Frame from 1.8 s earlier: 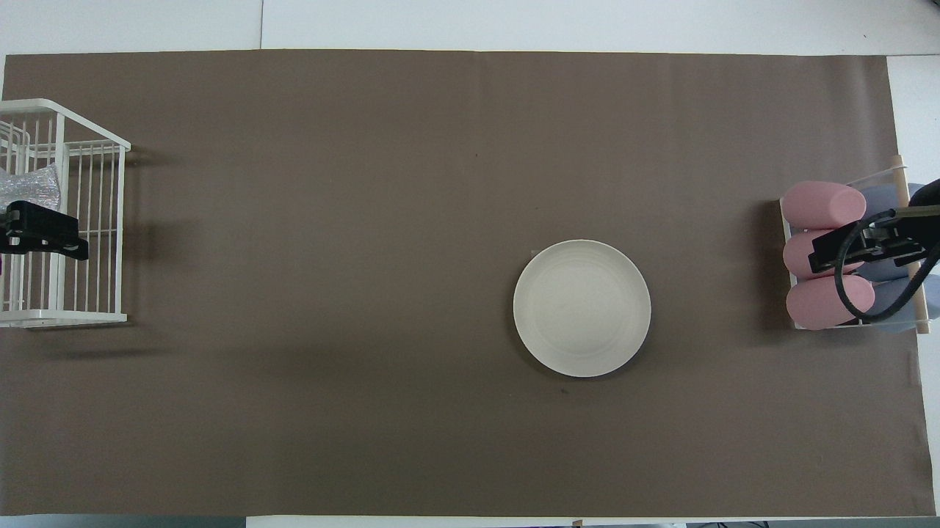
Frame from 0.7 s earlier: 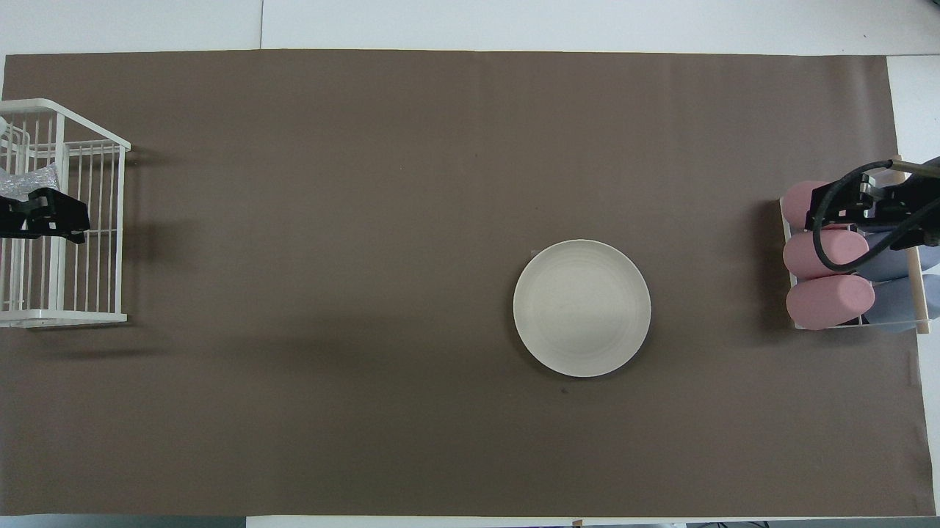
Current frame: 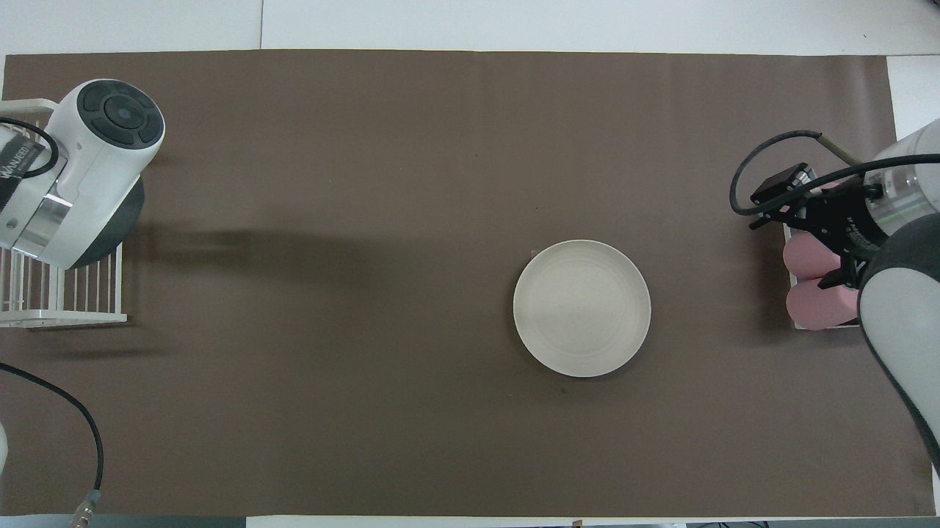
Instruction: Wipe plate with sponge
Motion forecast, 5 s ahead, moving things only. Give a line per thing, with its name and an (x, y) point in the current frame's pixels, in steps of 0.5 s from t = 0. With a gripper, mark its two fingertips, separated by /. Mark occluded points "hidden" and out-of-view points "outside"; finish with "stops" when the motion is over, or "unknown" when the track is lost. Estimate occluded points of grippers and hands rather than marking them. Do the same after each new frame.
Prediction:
silver mesh sponge: hidden hidden hidden hidden (66, 217) (97, 220) (160, 247) (254, 290) (289, 305) stops
robot's left gripper: (91, 197)/(11, 197) (72, 188)/outside (52, 182)/(23, 182) (33, 174)/(29, 174) (62, 185)/(59, 186) (83, 187)/(82, 189) (156, 235)/(156, 238) (223, 263)/(223, 264) (261, 280)/(262, 281) stops
robot's right gripper: (822, 277)/(757, 223) (708, 310)/(671, 235) (629, 298)/(606, 218) (537, 298)/(536, 218) (412, 326)/(422, 248) (401, 325)/(410, 253) (399, 327)/(410, 247) (356, 347)/(370, 269) (338, 335)/(352, 258) (322, 349)/(334, 273) (308, 341)/(321, 264)

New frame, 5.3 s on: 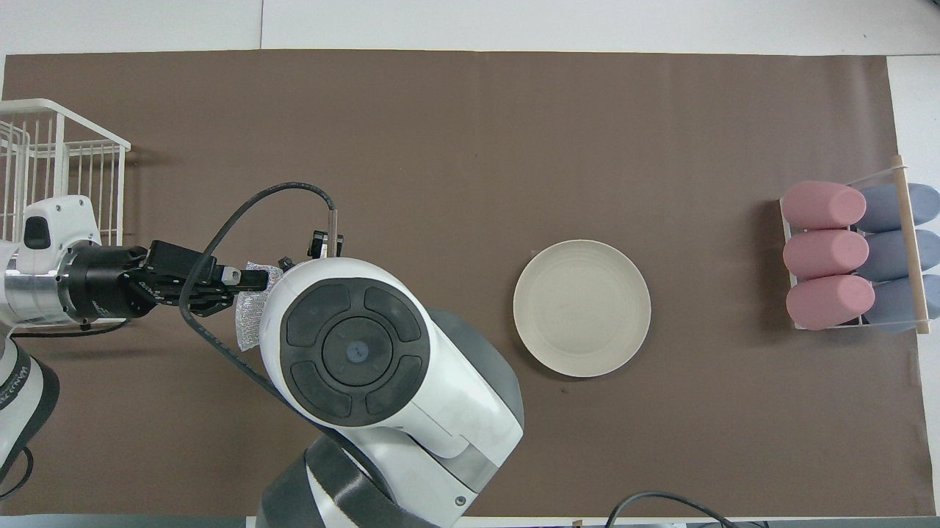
silver mesh sponge: (289, 305) (289, 305) (305, 310) (427, 320) (559, 310) (581, 310) (561, 318) (579, 312) (604, 305) (549, 325) (565, 320)
robot's left gripper: (262, 279)/(263, 281) (261, 279)/(262, 280) (253, 283)/(264, 303) (226, 301)/(222, 324) (182, 283)/(161, 306) (162, 275)/(124, 293) stops
robot's right gripper: (308, 322)/(316, 274) (307, 301)/(309, 292) (321, 306)/(322, 298) (453, 310)/(451, 304) (611, 288)/(607, 283) (598, 296)/(595, 291) (570, 305)/(567, 301) (589, 298)/(585, 294) (619, 287)/(616, 283) (539, 317)/(536, 313) (579, 294)/(576, 290)

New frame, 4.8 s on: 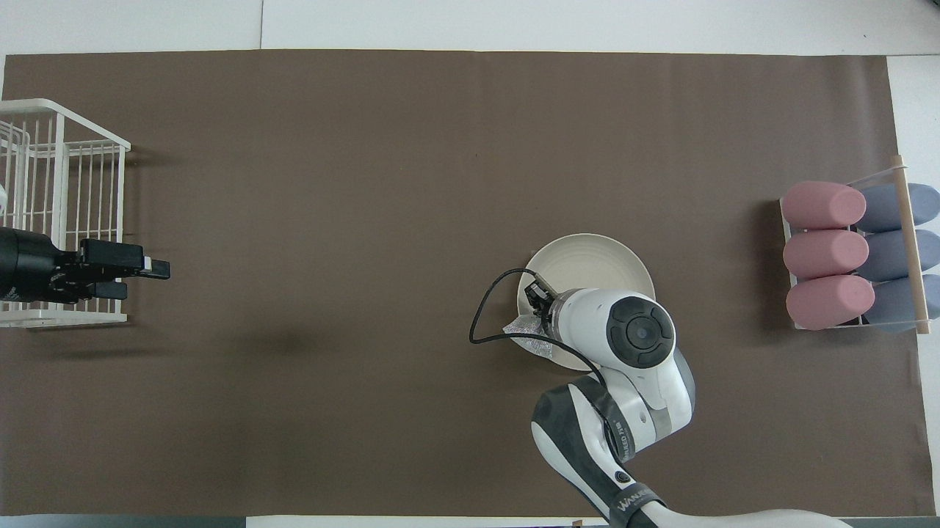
silver mesh sponge: (532, 333) (598, 307) (571, 315) (507, 310) (424, 262) (355, 256) hidden hidden hidden hidden hidden
robot's left gripper: (164, 271)/(124, 291) (163, 270)/(124, 290) (163, 269)/(123, 289) (163, 268)/(123, 289) (173, 263)/(141, 287) (206, 247)/(197, 275) (284, 269)/(274, 279) (286, 257)/(274, 268) (306, 245)/(292, 255) (311, 241)/(305, 246) (309, 242)/(308, 243)
robot's right gripper: (543, 315)/(540, 310) (610, 282)/(606, 278) (557, 306)/(554, 302) (541, 299)/(539, 294) (465, 245)/(463, 238) (362, 255)/(363, 248) (350, 260)/(350, 254) stops

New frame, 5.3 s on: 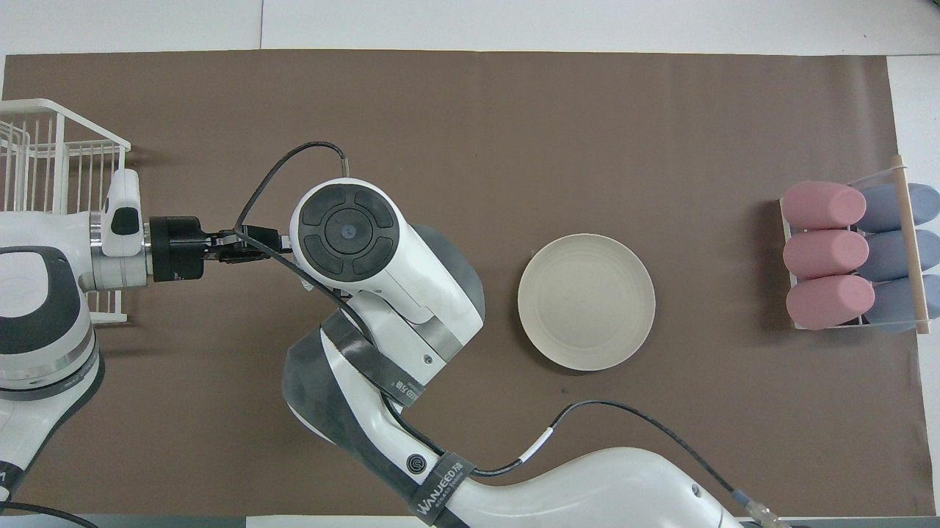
silver mesh sponge: (335, 257) (335, 257) (334, 251) (314, 262) (279, 288) (238, 310) (216, 321) hidden hidden (12, 205) hidden
robot's left gripper: (306, 240)/(305, 241) (307, 240)/(306, 241) (305, 236)/(305, 236) (291, 243)/(289, 244) (275, 260)/(272, 260) (223, 288)/(220, 288) (172, 301)/(169, 301) (92, 283)/(88, 283) (40, 231)/(37, 230) (30, 190)/(28, 189) (49, 192)/(47, 191)
robot's right gripper: (350, 251)/(351, 220) (467, 240)/(439, 176) (622, 225)/(561, 188) (750, 224)/(677, 213) (808, 215)/(735, 215) (822, 220)/(749, 222) (860, 210)/(786, 212) (903, 210)/(825, 216) (900, 198)/(821, 207) (900, 198)/(820, 207) (887, 231)/(810, 240)

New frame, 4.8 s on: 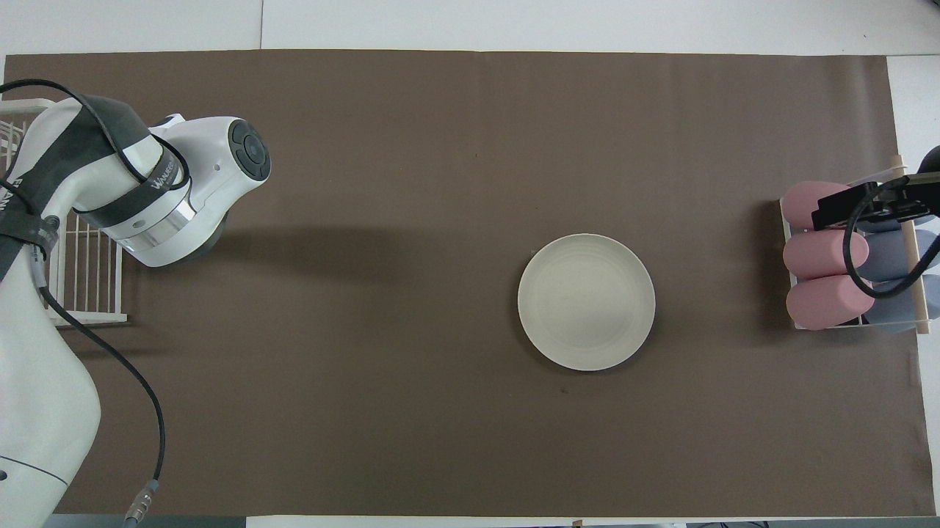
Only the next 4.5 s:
robot's left gripper: (44, 191)/(41, 191) (55, 194)/(53, 193) (74, 195)/(36, 191) (94, 194)/(22, 188) (92, 186)/(9, 191) (73, 209)/outside (60, 274)/outside (100, 258)/(21, 280) (97, 247)/(14, 268) (134, 260)/(59, 279)
robot's right gripper: (897, 210)/(819, 218) (876, 235)/(799, 246) stops

